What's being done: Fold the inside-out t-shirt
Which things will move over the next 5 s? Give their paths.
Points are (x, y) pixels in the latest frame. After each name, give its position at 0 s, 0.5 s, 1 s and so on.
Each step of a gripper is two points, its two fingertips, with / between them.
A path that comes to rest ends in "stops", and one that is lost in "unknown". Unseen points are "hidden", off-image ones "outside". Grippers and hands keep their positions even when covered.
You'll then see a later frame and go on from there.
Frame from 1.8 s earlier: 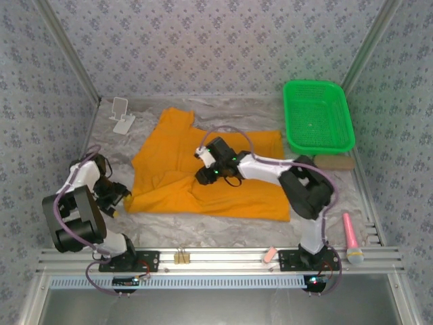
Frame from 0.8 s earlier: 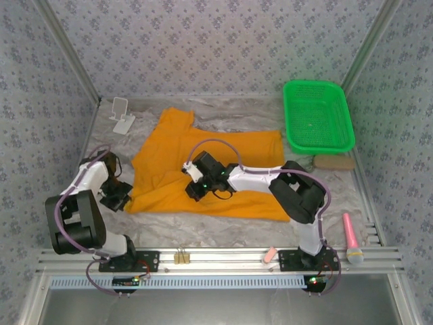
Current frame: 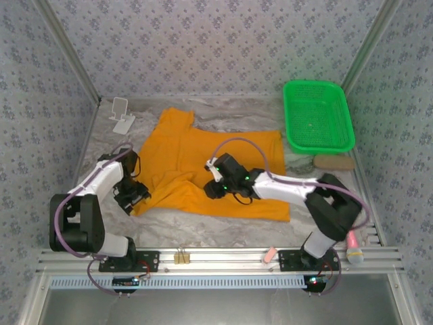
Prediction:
robot's left gripper: (134, 212)/(145, 204) (132, 203)/(132, 203) (130, 206)/(135, 203) (131, 214)/(138, 208) (131, 215)/(138, 210) (130, 216)/(137, 211) (130, 217)/(136, 211) (123, 213)/(131, 206) (133, 214)/(144, 206) (133, 220)/(142, 213) (133, 220)/(142, 213)
robot's right gripper: (207, 190)/(213, 186) (242, 209)/(246, 209) (256, 210)/(265, 209) (171, 182)/(175, 169) (158, 190)/(161, 181) (160, 182)/(160, 182) (163, 154)/(163, 154) (171, 155)/(178, 151) (194, 163)/(204, 159) (191, 175)/(200, 175) (194, 176)/(194, 176)

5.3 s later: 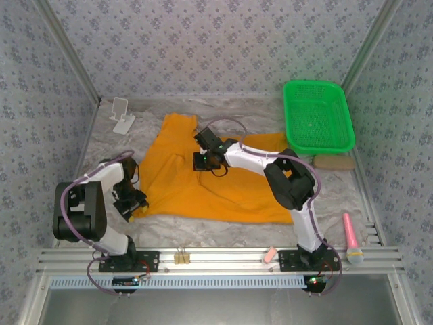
robot's left gripper: (133, 220)/(142, 213) (133, 221)/(142, 214) (137, 193)/(149, 188) (144, 215)/(155, 211) (133, 224)/(142, 216) (128, 164)/(149, 149) (150, 126)/(171, 123) (154, 123)/(167, 119) (160, 127)/(168, 124) (162, 120)/(162, 120) (161, 107)/(161, 107)
robot's right gripper: (197, 167)/(197, 167) (210, 170)/(215, 169) (230, 175)/(239, 173) (274, 207)/(283, 212) (282, 209)/(289, 214) (277, 154)/(291, 157) (271, 124)/(283, 119) (274, 132)/(284, 125) (273, 141)/(278, 136) (272, 136)/(273, 135) (273, 133)/(273, 131)

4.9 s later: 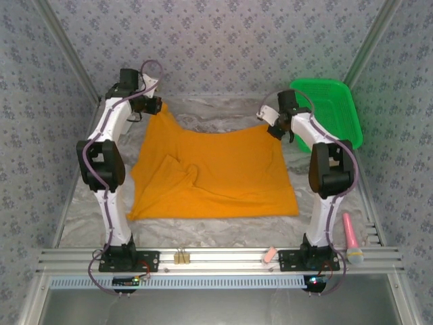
orange t-shirt: (210, 171) (211, 176) (212, 182) (213, 185) stops
robot's left gripper: (160, 107)/(160, 107) (158, 121)/(158, 121) (143, 163)/(164, 167) (140, 172)/(158, 161) (138, 165)/(149, 157) (139, 171)/(148, 164) (136, 171)/(144, 165) (136, 171)/(144, 165) (136, 171)/(143, 165) (134, 173)/(145, 165) (163, 176)/(177, 170)
robot's right gripper: (273, 129)/(274, 128) (273, 139)/(274, 136) (276, 162)/(281, 151) (238, 161)/(240, 149) (182, 166)/(179, 152) (162, 174)/(160, 168) (162, 172)/(160, 161) (158, 167)/(158, 167) (169, 176)/(169, 176) (198, 194)/(196, 184) (250, 162)/(252, 152)

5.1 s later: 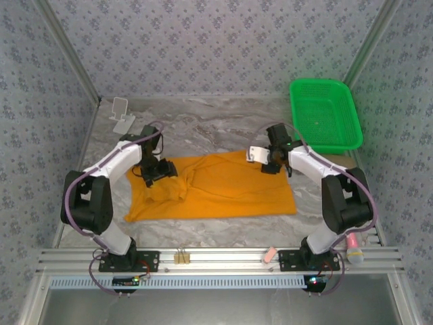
orange t-shirt: (211, 185) (211, 184) (210, 187) (210, 191) (210, 192) (210, 192) (210, 192) (206, 179) (204, 173) (204, 173) (200, 166)
robot's left gripper: (160, 185)/(174, 179) (154, 201)/(168, 192) (153, 204)/(165, 194) (154, 204)/(166, 193) (151, 182)/(164, 171) (147, 207)/(160, 197) (151, 190)/(166, 185) (151, 203)/(166, 198) (179, 207)/(193, 203) (175, 188)/(191, 186) (168, 215)/(183, 214)
robot's right gripper: (264, 168)/(266, 157) (271, 167)/(271, 167) (277, 163)/(277, 163) (293, 168)/(294, 162) (280, 154)/(285, 144) (267, 155)/(277, 151) (278, 198)/(286, 206) (265, 165)/(268, 168) (254, 120)/(260, 127) (246, 148)/(255, 155) (239, 139)/(245, 144)

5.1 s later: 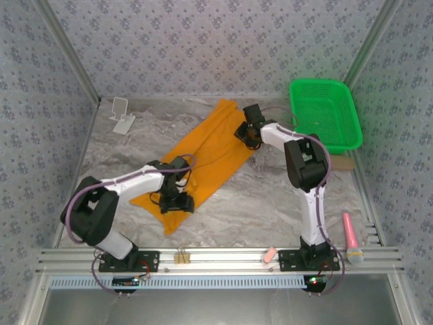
orange t-shirt: (200, 165) (221, 160) (221, 160) (221, 160) (222, 161) (223, 162) (225, 162) (226, 162) (227, 162) (229, 169) (231, 175)
robot's left gripper: (174, 214)/(189, 213) (240, 206)/(253, 206) (222, 168)/(235, 166) (175, 205)/(190, 201) (173, 208)/(188, 206) (173, 206)/(188, 203) (171, 206)/(188, 204) (181, 211)/(193, 210) (200, 216)/(200, 216) (191, 235)/(201, 234) (195, 235)/(198, 234)
robot's right gripper: (239, 135)/(245, 140) (243, 118)/(251, 124) (236, 152)/(247, 154) (229, 200)/(236, 201) (228, 198)/(238, 200) (231, 206)/(232, 206) (244, 212)/(251, 214) (250, 207)/(270, 214) (260, 216)/(261, 216) (258, 212)/(281, 223) (270, 229)/(271, 229)

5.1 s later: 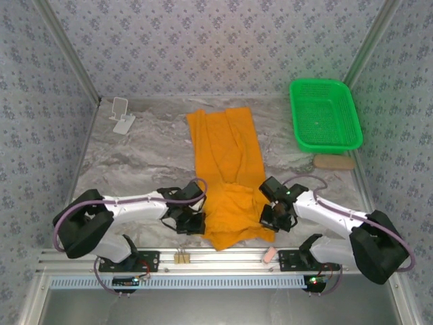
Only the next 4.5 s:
orange t-shirt: (231, 176) (233, 187) (234, 183) (234, 171) (235, 157) (231, 148) (230, 149) (226, 149) (223, 149) (222, 150)
robot's left gripper: (202, 234)/(202, 234) (213, 250)/(213, 250) (211, 228)/(211, 228) (205, 197)/(205, 197) (201, 145)/(201, 145) (181, 134)/(188, 127) (203, 139)/(211, 142) (198, 135)/(198, 135) (184, 116)/(192, 118) (173, 135)/(184, 136)
robot's right gripper: (267, 228)/(268, 228) (269, 230)/(269, 230) (274, 210)/(274, 210) (273, 184)/(273, 184) (257, 127)/(257, 127) (243, 116)/(251, 132) (236, 121)/(249, 128) (239, 149)/(253, 154) (234, 158)/(250, 158) (221, 176)/(236, 173)

